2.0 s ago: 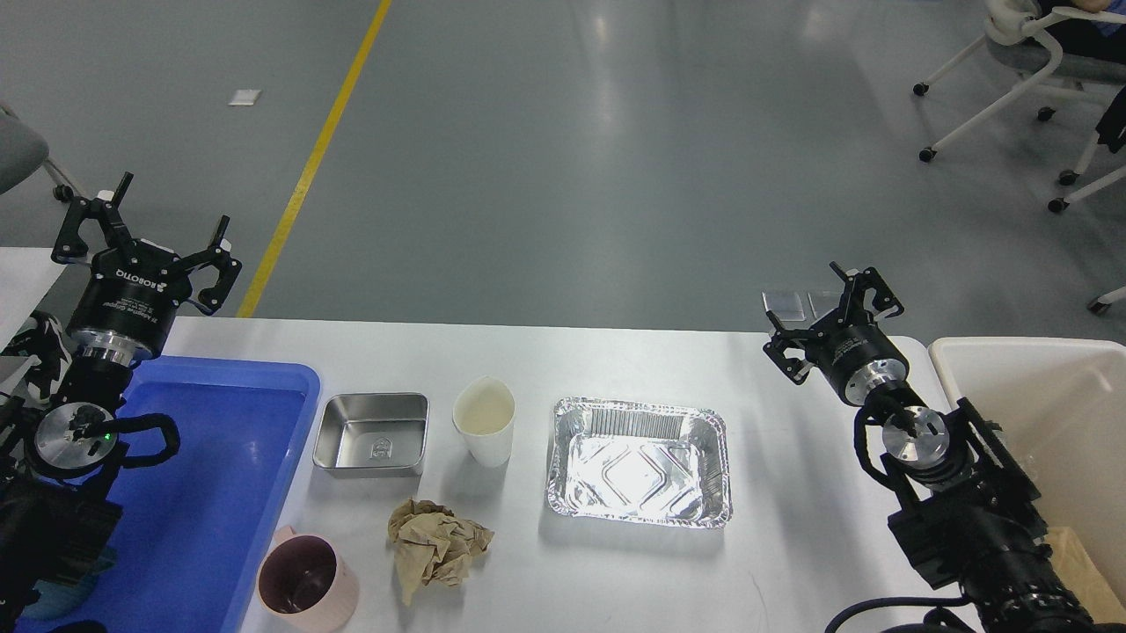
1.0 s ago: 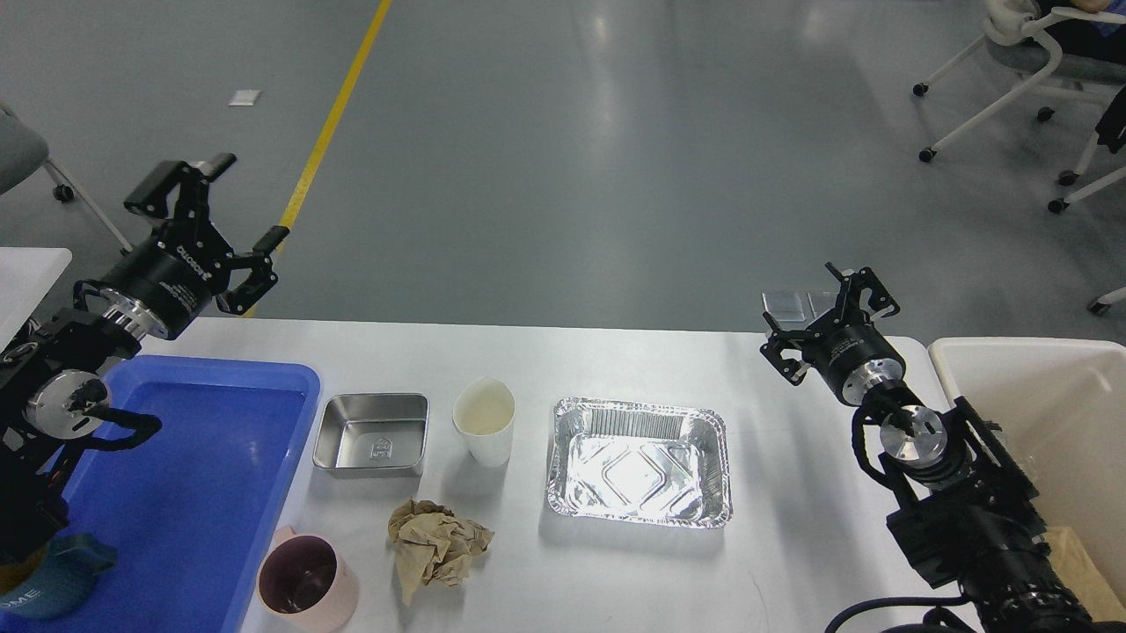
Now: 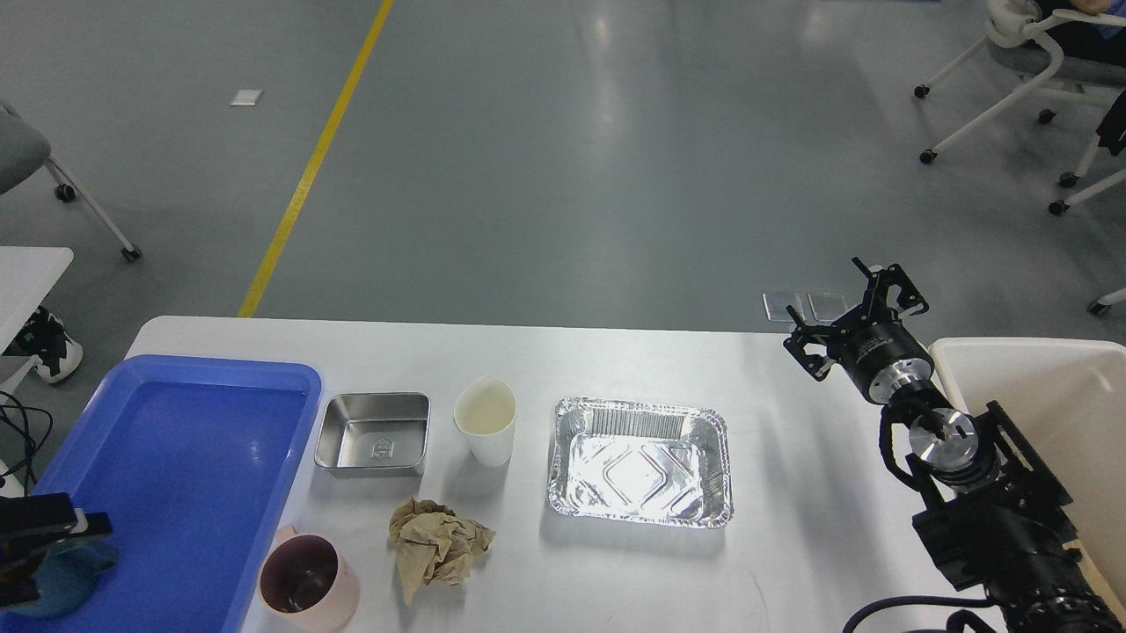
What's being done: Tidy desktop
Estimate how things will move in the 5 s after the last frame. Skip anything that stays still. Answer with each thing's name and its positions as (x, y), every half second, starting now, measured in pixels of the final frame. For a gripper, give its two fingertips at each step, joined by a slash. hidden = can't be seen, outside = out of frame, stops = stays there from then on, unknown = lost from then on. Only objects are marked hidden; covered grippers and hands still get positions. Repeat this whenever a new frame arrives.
pink mug: (306, 582) (306, 582) (306, 582) (306, 582) (306, 582) (306, 582) (308, 582) (303, 572) (291, 558) (296, 530) (333, 492)
robot's left gripper: (105, 526)/(38, 586) outside (34, 472)/outside (174, 521)/(98, 545) (258, 540)/(189, 550) (295, 541)/(231, 544) (297, 555)/(242, 554) (273, 551)/(263, 550) (256, 545)/(256, 545) (262, 518)/(262, 518) (302, 479)/(301, 479)
robot's right gripper: (853, 255)/(793, 299) (873, 250)/(811, 292) (873, 256)/(810, 298) (881, 270)/(819, 311) (890, 281)/(828, 322) (892, 291)/(830, 332) (901, 291)/(838, 332) (924, 293)/(859, 332) (925, 298)/(859, 337) (927, 299)/(861, 339) (938, 297)/(872, 337)

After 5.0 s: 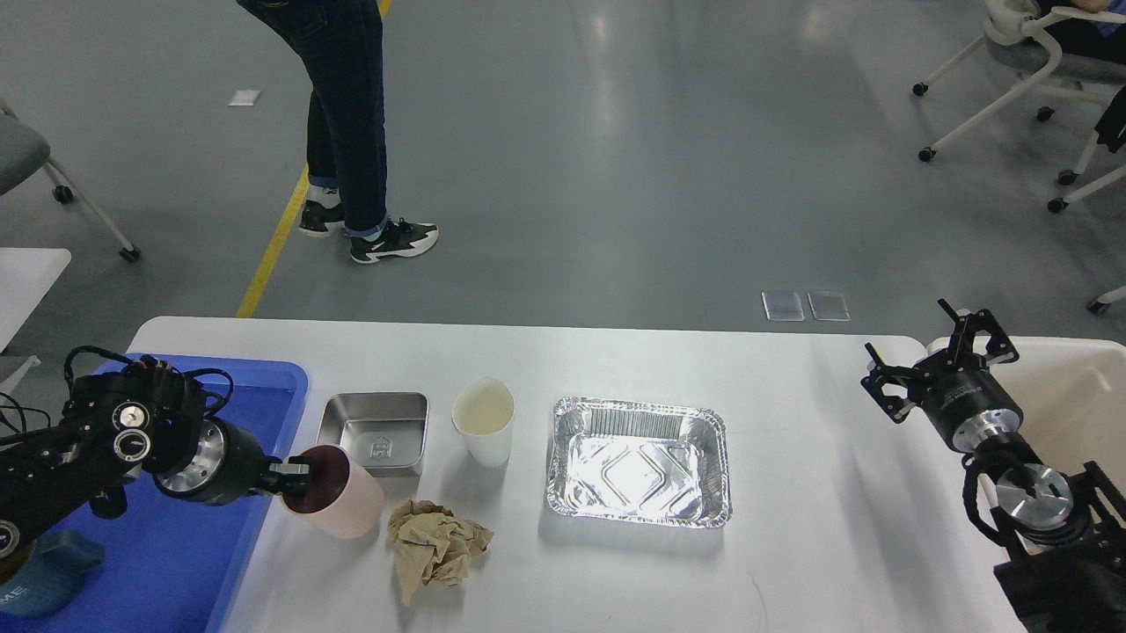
pink mug: (333, 492) (343, 463) (312, 352) (260, 192) (171, 284) (117, 390) (163, 491) (149, 530) (167, 556) (164, 560) (156, 566)
robot's left gripper: (301, 480)/(300, 480) (309, 458)/(307, 458) (283, 381)/(282, 381) (225, 210)/(225, 210) (153, 292)/(153, 292) (66, 420)/(66, 420) (130, 506)/(130, 506) (100, 532)/(100, 532) (132, 557)/(131, 558) (123, 555)/(118, 556) (159, 539)/(68, 553)
robot's right gripper: (938, 297)/(872, 337) (946, 297)/(880, 338) (947, 295)/(881, 336) (954, 290)/(887, 331) (959, 288)/(892, 330) (957, 284)/(890, 326) (970, 276)/(902, 318) (978, 273)/(908, 315) (996, 272)/(925, 314) stops

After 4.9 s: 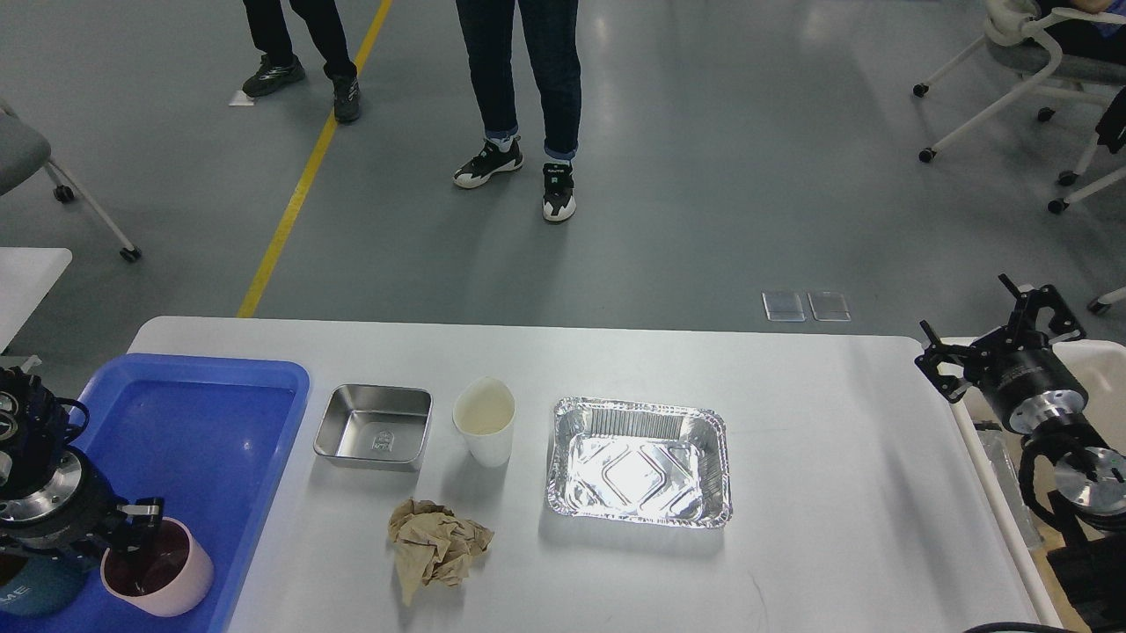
robot's left gripper: (153, 544)/(77, 556) (172, 468)/(83, 484) (248, 298)/(183, 338) (206, 168)/(198, 246) (188, 116)/(254, 182) (211, 146)/(286, 194) (189, 268)/(204, 330) (30, 334)/outside outside outside (17, 347)/outside
robot's right gripper: (997, 272)/(926, 314) (997, 272)/(926, 314) (1003, 268)/(932, 311) (1000, 264)/(929, 308) (981, 249)/(909, 294) (924, 252)/(854, 293) (940, 244)/(868, 286) (942, 239)/(870, 281) (952, 234)/(878, 276) stops

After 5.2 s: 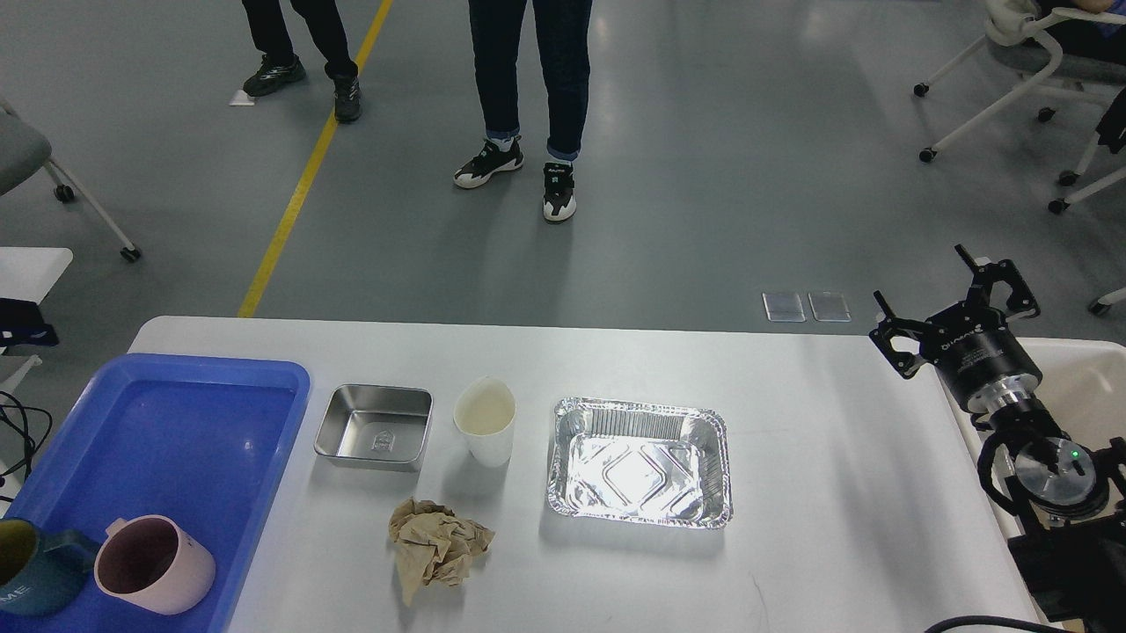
small stainless steel tray: (375, 426) (375, 426) (375, 426) (375, 426) (375, 426) (375, 426) (375, 426) (354, 410) (355, 403) (380, 323) (263, 308)
robot's left gripper: (67, 329)/outside (239, 359)/(167, 381) (313, 383)/(246, 403) (344, 397)/(281, 417) (357, 407)/(307, 423) (346, 420)/(308, 432) (327, 433)/(316, 437) (304, 440)/(304, 440) (307, 426)/(307, 426) (337, 343)/(337, 343) (186, 297)/(186, 297)
robot's right gripper: (953, 242)/(880, 284) (961, 257)/(888, 298) (960, 260)/(888, 302) (964, 270)/(892, 311) (968, 272)/(895, 313) (961, 276)/(889, 317) (959, 278)/(887, 319) (960, 279)/(888, 320) (962, 281)/(890, 322) (967, 278)/(895, 319) (971, 265)/(898, 307)

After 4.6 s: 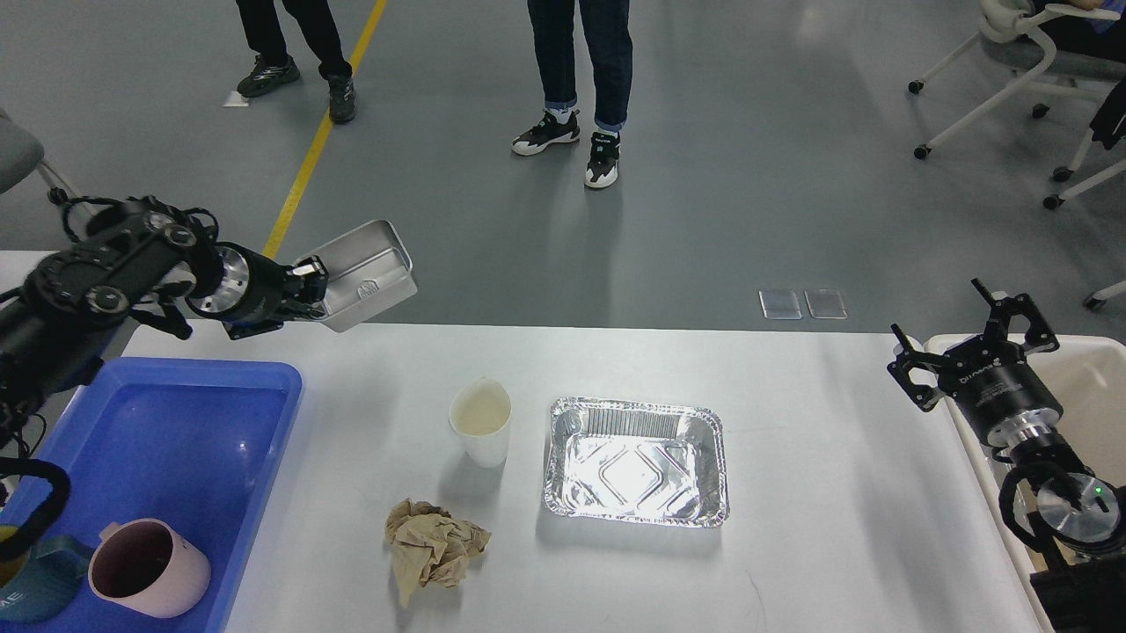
small stainless steel tray: (357, 276) (226, 320) (95, 365) (116, 390) (152, 407) (190, 431) stops
robot's left gripper: (314, 310)/(314, 310) (126, 343)/(126, 343) (5, 410)/(5, 410) (104, 431)/(104, 431) (113, 449)/(109, 452) (152, 444)/(113, 473) (161, 342)/(109, 395) (233, 264)/(194, 322) (212, 82)/(230, 165) (226, 65)/(307, 110) (267, 138)/(346, 155)
robot's right gripper: (969, 275)/(896, 317) (971, 264)/(898, 306) (954, 266)/(883, 308) (955, 271)/(884, 313) (953, 270)/(882, 312) (953, 273)/(882, 315) (956, 267)/(884, 309) (966, 267)/(895, 311) (980, 259)/(908, 304) (948, 255)/(879, 303) (928, 259)/(860, 306)

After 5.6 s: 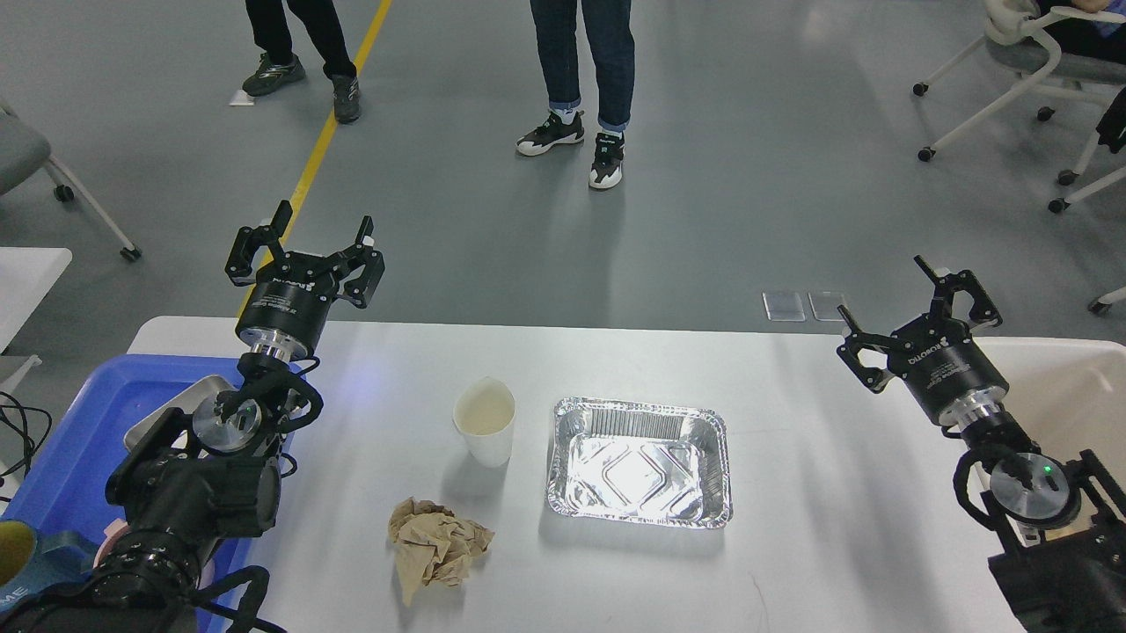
robot's left gripper: (298, 206)/(371, 221) (297, 223)/(369, 237) (298, 228)/(370, 241) (293, 236)/(365, 250) (304, 277)/(372, 297) (298, 280)/(366, 303) (318, 288)/(383, 315) (332, 297)/(395, 325) (330, 315)/(391, 344) (292, 320)/(355, 350) (281, 311)/(346, 340)
robot's right gripper: (912, 245)/(843, 290) (938, 222)/(859, 259) (913, 236)/(850, 288) (861, 302)/(856, 369) (992, 369)/(1046, 415) outside (1094, 341)/outside (991, 397)/(1071, 404) (864, 453)/(930, 458) (784, 449)/(846, 454) (747, 455)/(807, 460)

